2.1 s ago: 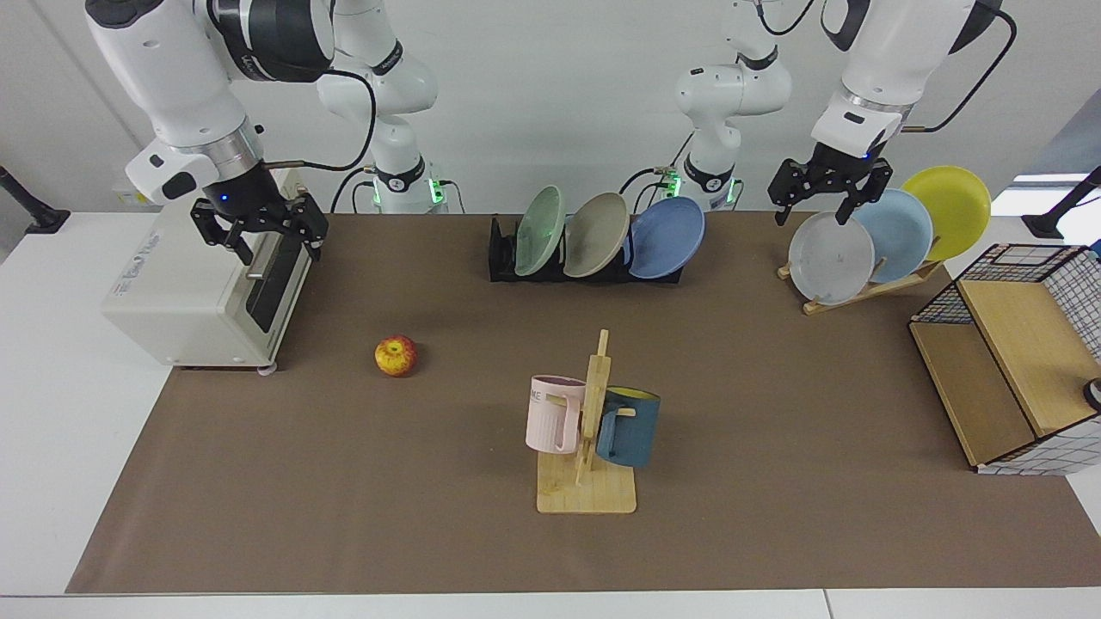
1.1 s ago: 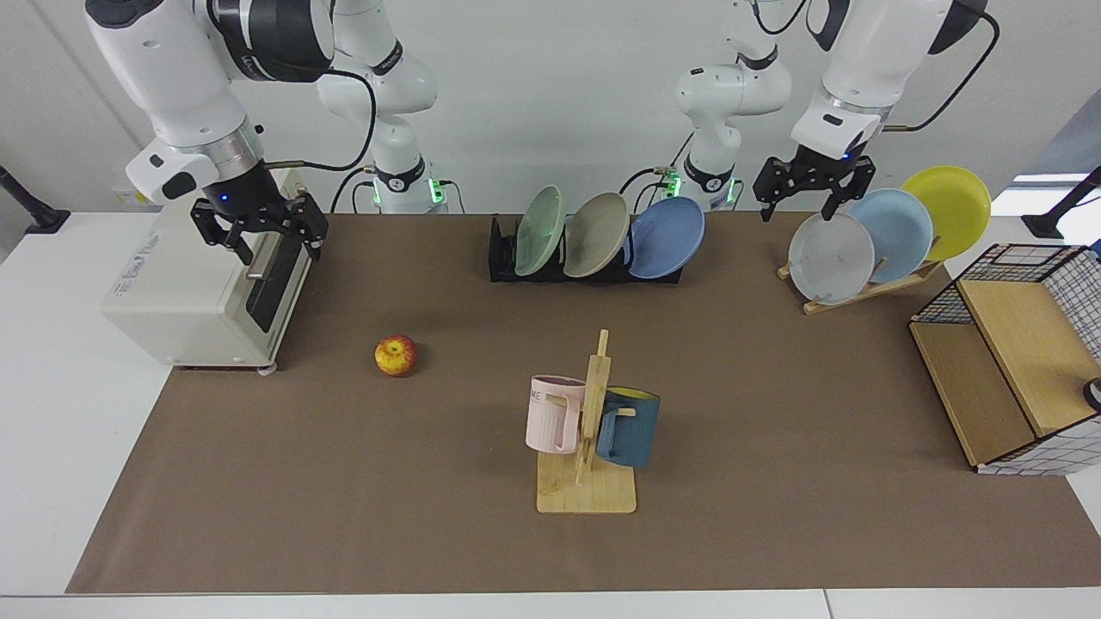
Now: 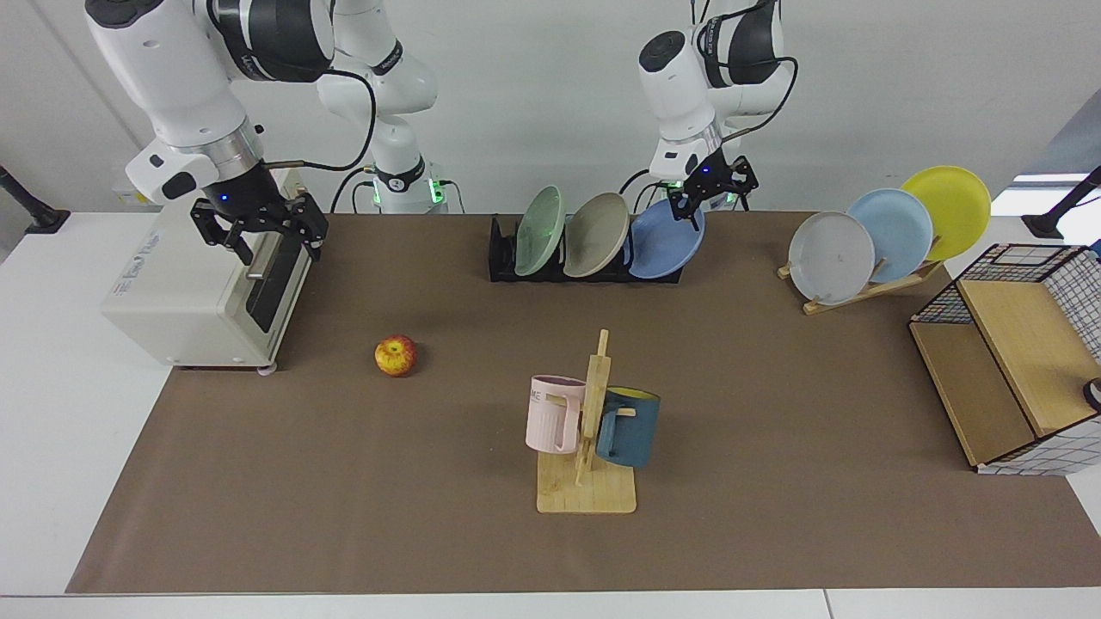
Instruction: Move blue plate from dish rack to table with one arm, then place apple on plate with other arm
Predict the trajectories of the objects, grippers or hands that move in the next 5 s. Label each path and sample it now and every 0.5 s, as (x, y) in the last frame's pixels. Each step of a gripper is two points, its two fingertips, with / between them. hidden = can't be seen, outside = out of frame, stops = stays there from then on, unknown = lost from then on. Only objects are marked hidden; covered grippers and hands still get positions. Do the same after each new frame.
blue plate: (664, 237) (664, 237) (664, 237) (670, 237) (677, 245) (656, 285) (582, 319) (571, 326) stops
left gripper: (246, 263)/(317, 258) (246, 263)/(317, 258) (246, 263)/(317, 258) (246, 263)/(317, 258) (252, 269)/(320, 265) (300, 300)/(365, 297) (348, 338)/(406, 337) (362, 354)/(416, 354) (372, 363)/(421, 363) (373, 360)/(415, 361) (358, 350)/(404, 353)
right gripper: (695, 229)/(747, 210) (686, 241)/(733, 223) (694, 235)/(711, 229) (702, 218)/(710, 216) (712, 218)/(719, 216) (701, 262)/(708, 258) (627, 309)/(634, 306) (614, 317)/(627, 314) (628, 315)/(670, 311) (703, 285)/(758, 277) (777, 257)/(837, 252)

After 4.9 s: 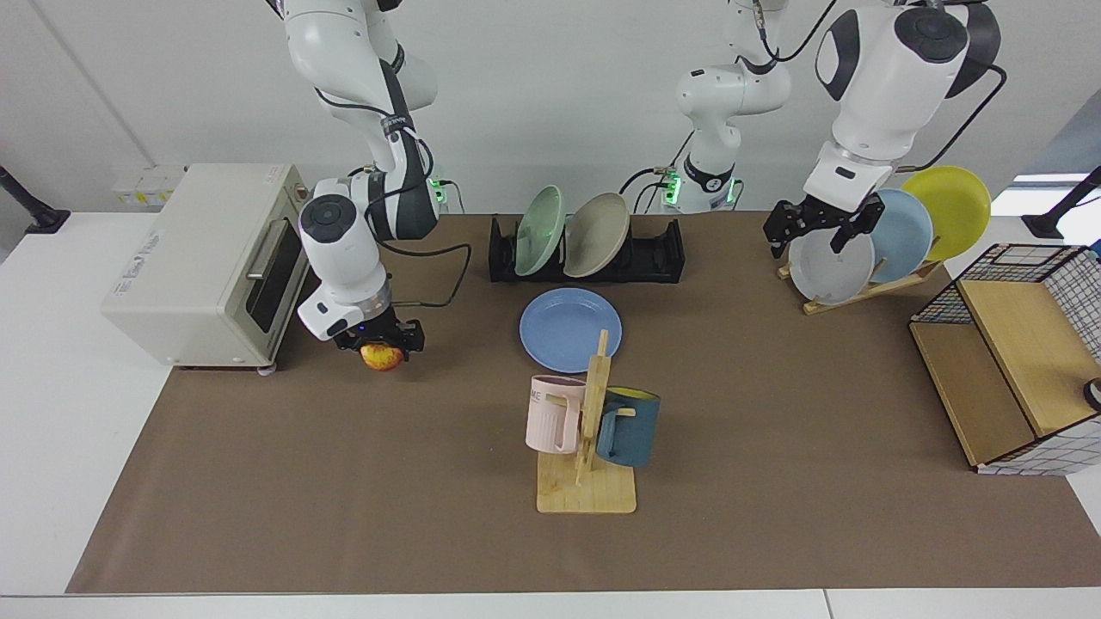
red-yellow apple: (382, 351) (367, 324) (399, 318) (491, 310) (552, 311) (571, 323) stops
left gripper: (361, 354)/(406, 358) (342, 325)/(394, 329) (374, 320)/(424, 325) (469, 311)/(515, 318) (531, 315)/(574, 321) (549, 325)/(593, 332) (547, 323)/(591, 333) (546, 318)/(595, 330) (549, 310)/(602, 322) (444, 309)/(505, 312) (304, 317)/(373, 314)

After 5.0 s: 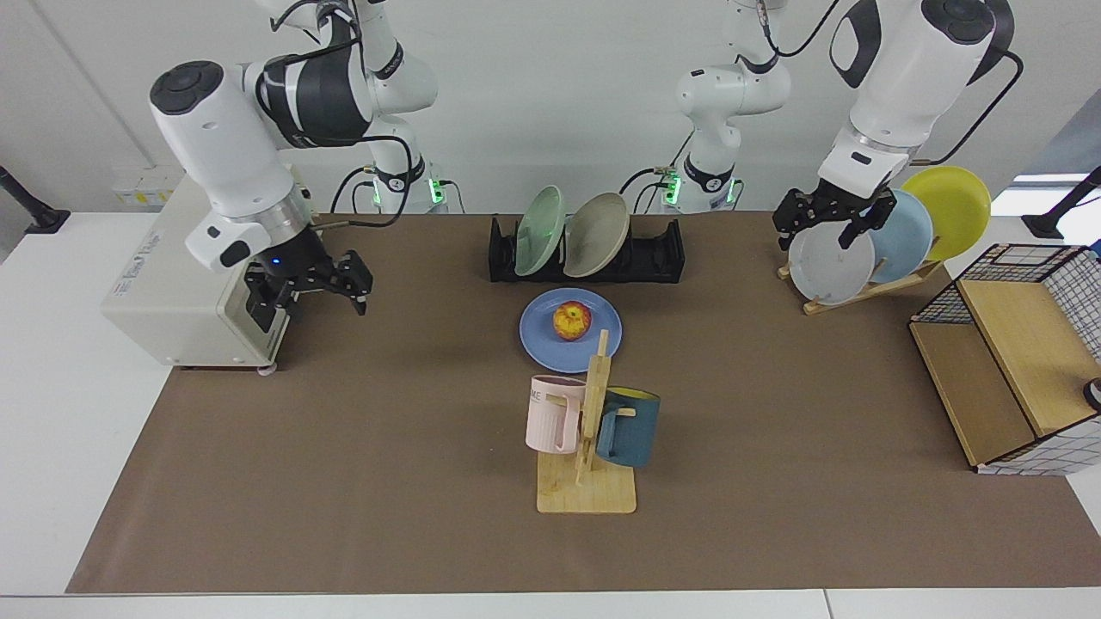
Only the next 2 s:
left gripper: (292, 318)/(361, 315) (255, 274)/(324, 269) (250, 248)/(321, 241) stops

